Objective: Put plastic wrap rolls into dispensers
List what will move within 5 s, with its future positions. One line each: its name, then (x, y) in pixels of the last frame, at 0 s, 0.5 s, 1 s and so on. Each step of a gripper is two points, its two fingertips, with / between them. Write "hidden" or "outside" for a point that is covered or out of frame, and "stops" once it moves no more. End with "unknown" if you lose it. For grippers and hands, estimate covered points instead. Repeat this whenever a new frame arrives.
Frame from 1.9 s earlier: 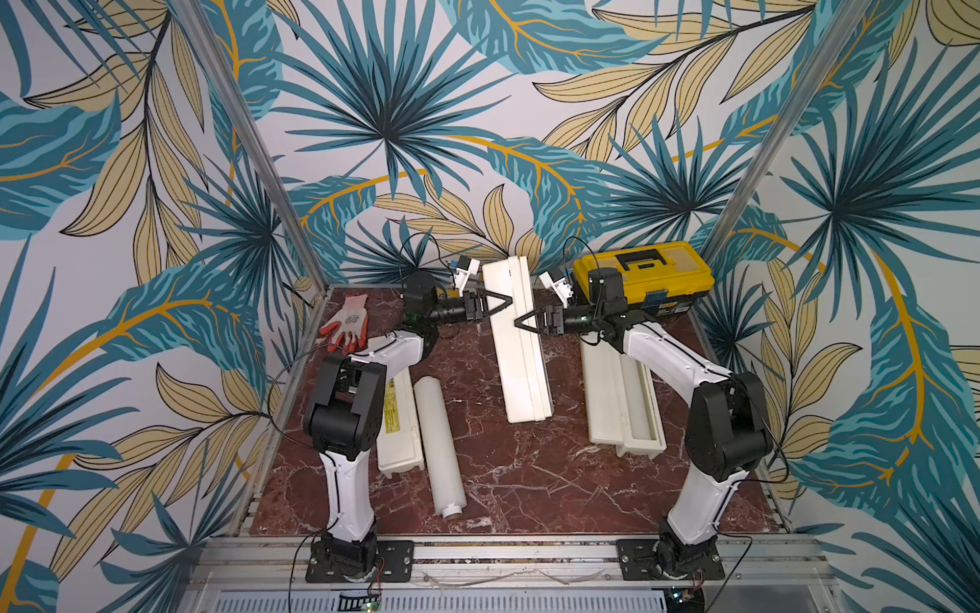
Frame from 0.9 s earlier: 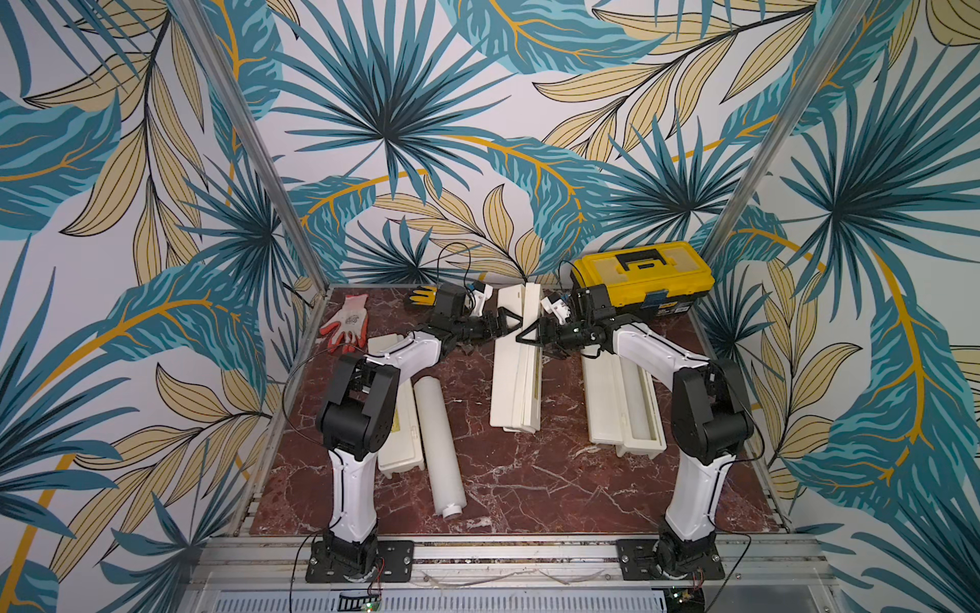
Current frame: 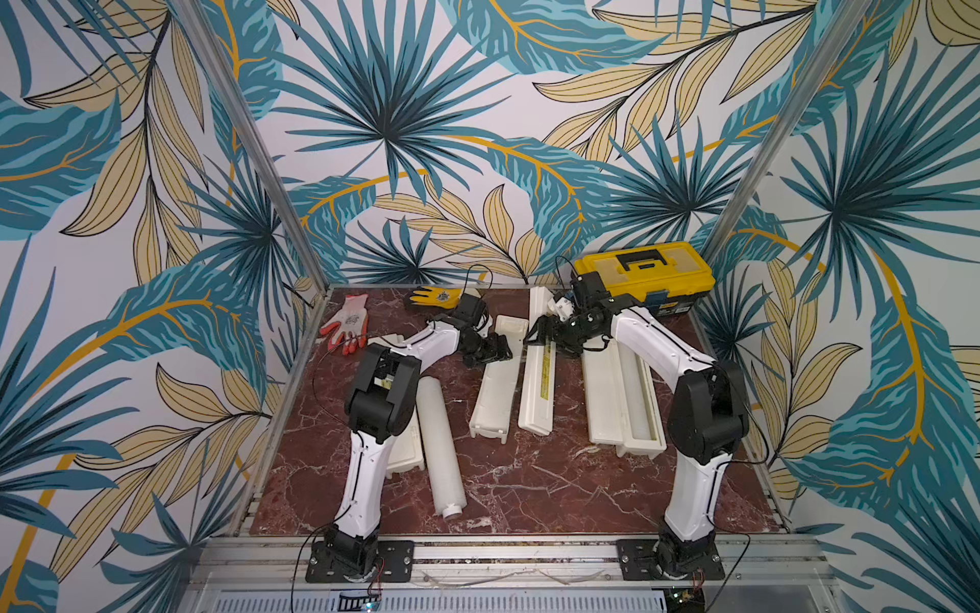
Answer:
white dispenser lid with yellow label: (539, 362) (548, 380) (551, 394) stops
white plastic wrap roll: hidden hidden hidden (599, 391) (617, 391) (628, 391) stops
white dispenser with hinged lid: (622, 392) (622, 392) (622, 392) (634, 392) (643, 392) (651, 392) stops
robot's left gripper: (487, 363)/(510, 356) (478, 372)/(499, 364) (484, 383)/(503, 372) (486, 387)/(505, 375) stops
robot's right gripper: (525, 342)/(548, 352) (533, 366)/(560, 369) (536, 380)/(571, 381) (554, 385)/(592, 383) (571, 384)/(610, 381) (583, 384)/(621, 379) (590, 388)/(627, 384) (592, 392)/(628, 386) (594, 392)/(630, 387) (573, 394)/(609, 389) (586, 404)/(623, 398)

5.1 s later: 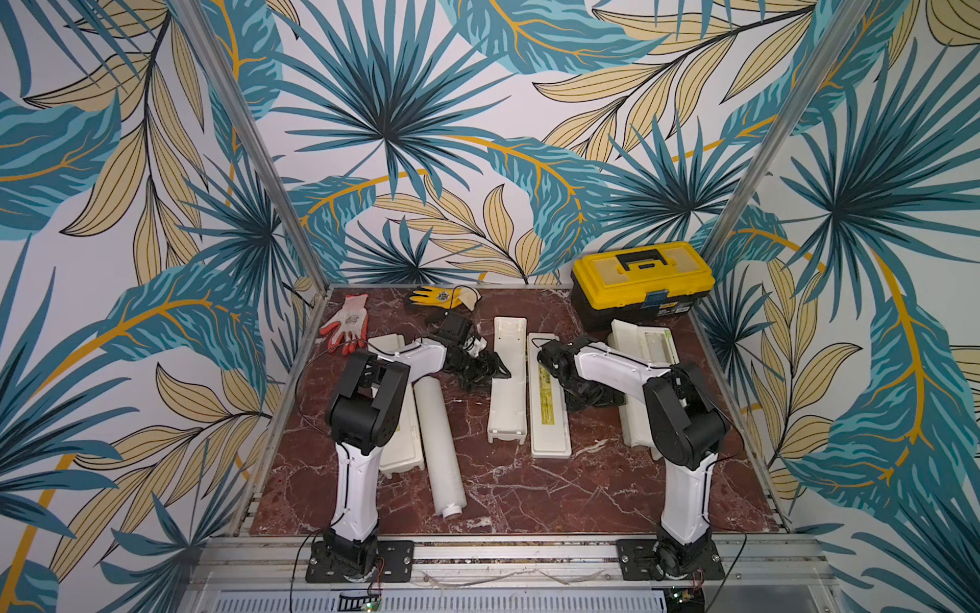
robot's right gripper: (588, 406)/(625, 400) (599, 401)/(634, 394) (605, 401)/(640, 395) (605, 404)/(641, 397) (603, 406)/(639, 399) (596, 404)/(633, 397) (605, 406)/(641, 399) (602, 408)/(638, 399) (604, 409)/(640, 399) stops

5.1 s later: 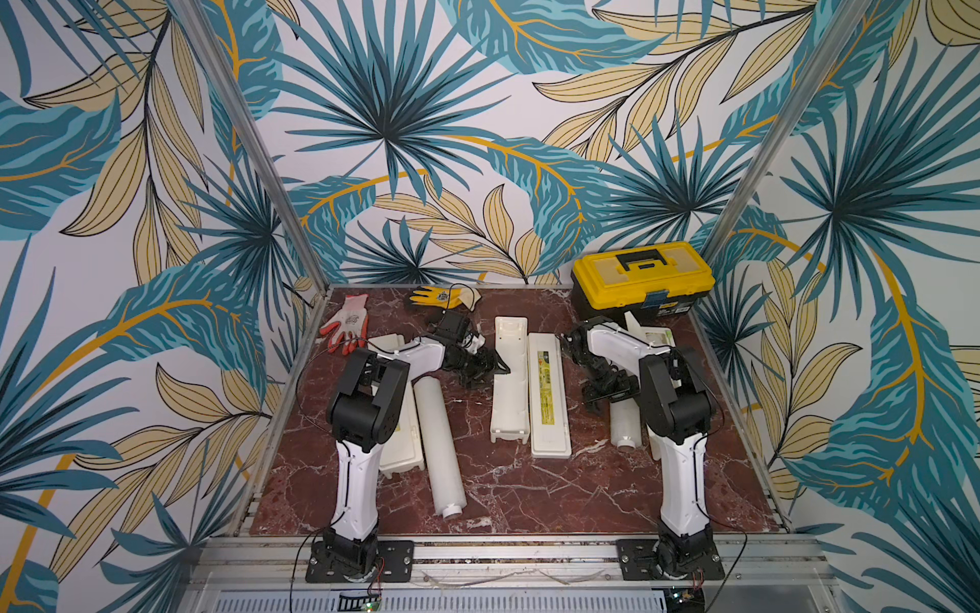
white plastic wrap roll: (622, 391) (599, 388) (596, 387) (591, 382) (592, 383) (595, 384) (591, 387) (589, 390) (562, 379) (534, 367) (525, 372)
robot's left gripper: (491, 383)/(508, 371) (488, 381)/(505, 369) (487, 380)/(503, 368) (486, 380)/(503, 368) (485, 381)/(502, 368) (484, 381)/(501, 369) (481, 384)/(499, 371) (477, 379)/(496, 367) (478, 383)/(492, 376) (491, 410)/(504, 404) (472, 380)/(487, 373)
robot's right gripper: (603, 416)/(638, 406) (581, 417)/(612, 408) (574, 413)/(611, 406) (572, 401)/(604, 399) (569, 410)/(606, 406) (575, 382)/(611, 387) (579, 382)/(604, 385) (577, 385)/(604, 386) (528, 327)/(555, 328) (511, 352)/(537, 353) (513, 362)/(538, 362)

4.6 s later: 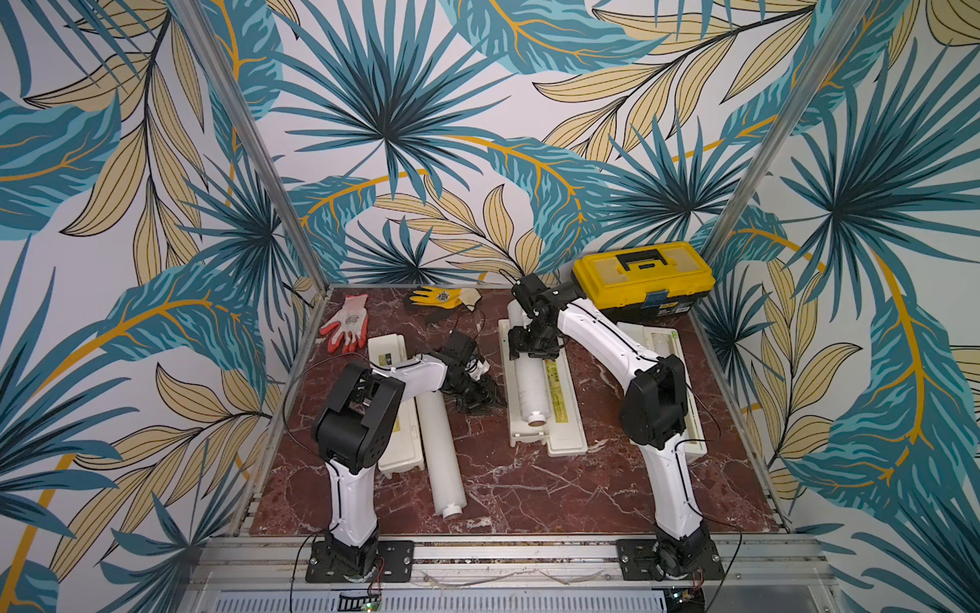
white plastic wrap roll: (528, 365) (524, 374) (522, 381) (522, 383) (522, 383) (521, 383) (518, 383) (517, 385) (519, 387) stops
robot's left gripper: (492, 411)/(506, 405) (467, 378)/(482, 370) (465, 378)/(480, 370) (465, 384)/(480, 377) (469, 368)/(487, 360) (464, 366)/(483, 356) (463, 365)/(483, 354) (464, 344)/(486, 332) (462, 327)/(486, 317) (478, 335)/(500, 327) (459, 360)/(486, 350)
robot's right gripper: (512, 356)/(538, 357) (512, 362)/(537, 362) (506, 374)/(531, 374) (503, 373)/(539, 373) (524, 341)/(562, 341) (541, 363)/(576, 362) (539, 369)/(573, 369) (541, 369)/(571, 368) (534, 347)/(566, 347) (523, 348)/(556, 349) (521, 356)/(554, 356)

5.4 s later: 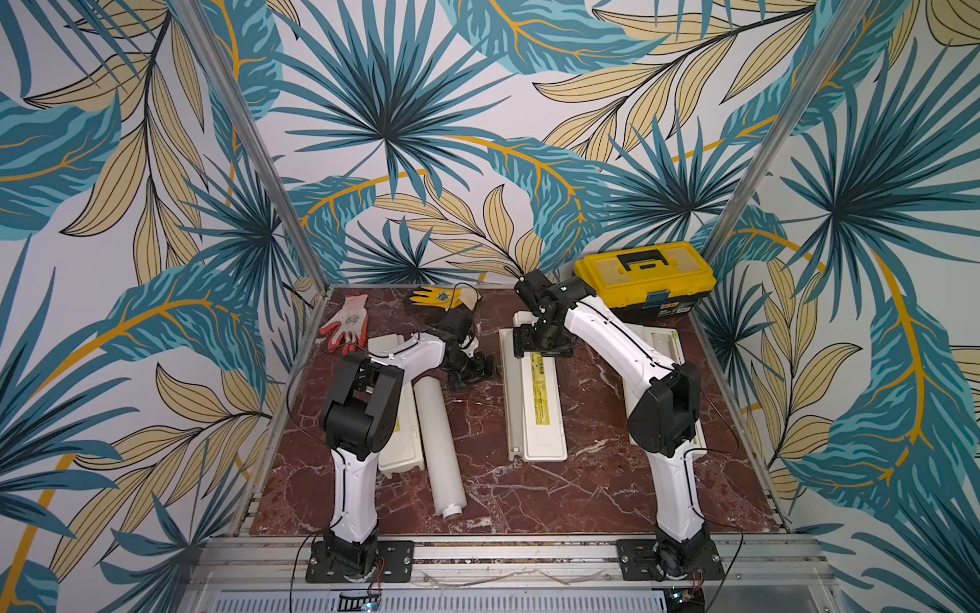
robot's left gripper: (474, 389)/(501, 380) (491, 399)/(516, 390) (461, 382)/(486, 370) (457, 385)/(483, 373) (457, 385)/(483, 374) (458, 386)/(484, 375) (462, 388)/(487, 376) (480, 391)/(505, 380) (502, 397)/(526, 389) (511, 418)/(536, 412) (508, 429)/(532, 425)
robot's right gripper: (520, 355)/(553, 356) (521, 348)/(555, 349) (520, 355)/(553, 355) (520, 358)/(553, 358) (520, 360)/(553, 360) (519, 359)/(556, 359) (516, 351)/(552, 352) (534, 344)/(567, 345) (561, 404)/(582, 410) (550, 414)/(569, 422) (549, 412)/(568, 421)

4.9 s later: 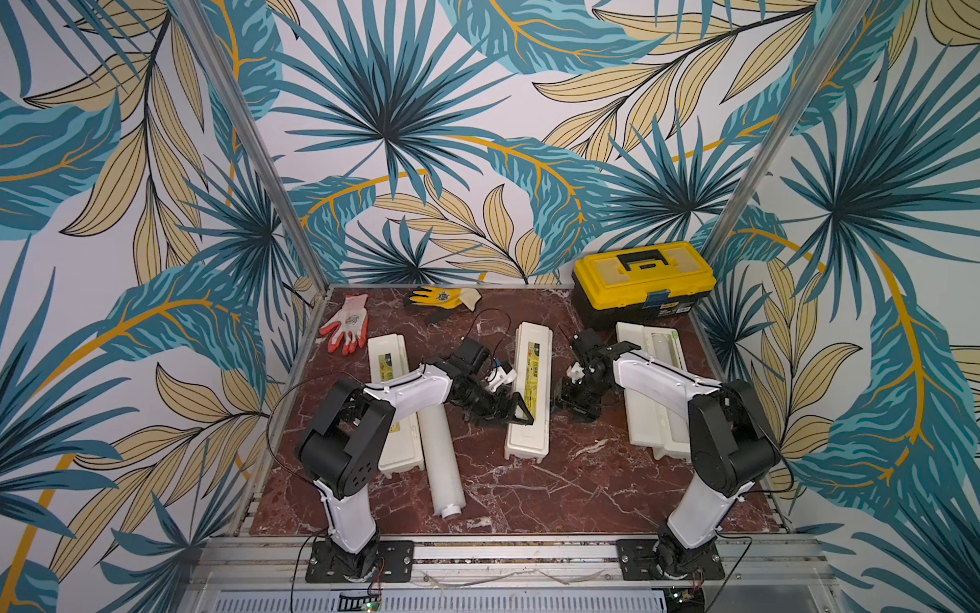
robot's left gripper: (508, 427)/(533, 422) (511, 434)/(525, 431) (514, 439)/(526, 435) (516, 439)/(527, 435) (515, 437)/(529, 433) (507, 380)/(528, 376) (511, 354)/(527, 348) (513, 354)/(524, 348) (490, 347)/(513, 337) (470, 353)/(495, 342) (471, 358)/(496, 348)
robot's right gripper: (549, 412)/(568, 421) (549, 413)/(568, 422) (553, 404)/(576, 412) (541, 352)/(572, 362) (529, 348)/(543, 358) (531, 351)/(545, 360) (531, 352)/(545, 361) (531, 353)/(545, 361) (535, 357)/(567, 364) (515, 375)/(549, 376) (515, 373)/(544, 375)

